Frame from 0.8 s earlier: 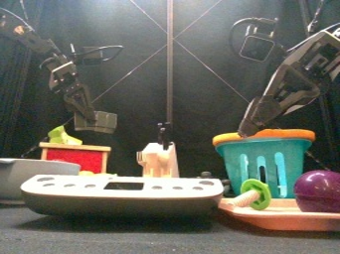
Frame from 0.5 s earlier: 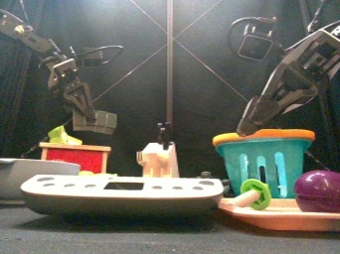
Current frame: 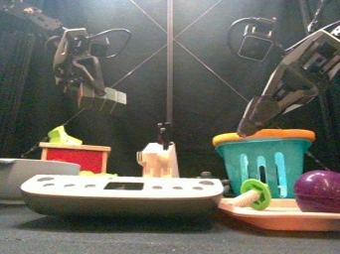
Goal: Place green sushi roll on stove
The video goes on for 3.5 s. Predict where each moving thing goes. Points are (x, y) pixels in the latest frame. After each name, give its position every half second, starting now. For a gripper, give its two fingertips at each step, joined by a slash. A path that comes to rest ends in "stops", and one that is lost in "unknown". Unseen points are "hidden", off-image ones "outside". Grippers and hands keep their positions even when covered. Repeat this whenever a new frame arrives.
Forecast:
green sushi roll: (102, 99) (101, 86) (104, 100) (108, 121) (111, 142) (123, 150) (129, 156) (129, 160)
left gripper: (103, 96)/(86, 99) (105, 85)/(86, 84) (113, 103)/(89, 100) (122, 128)/(93, 126) (131, 153)/(97, 151) (147, 162)/(106, 161) (156, 165)/(109, 166) (160, 167)/(106, 170)

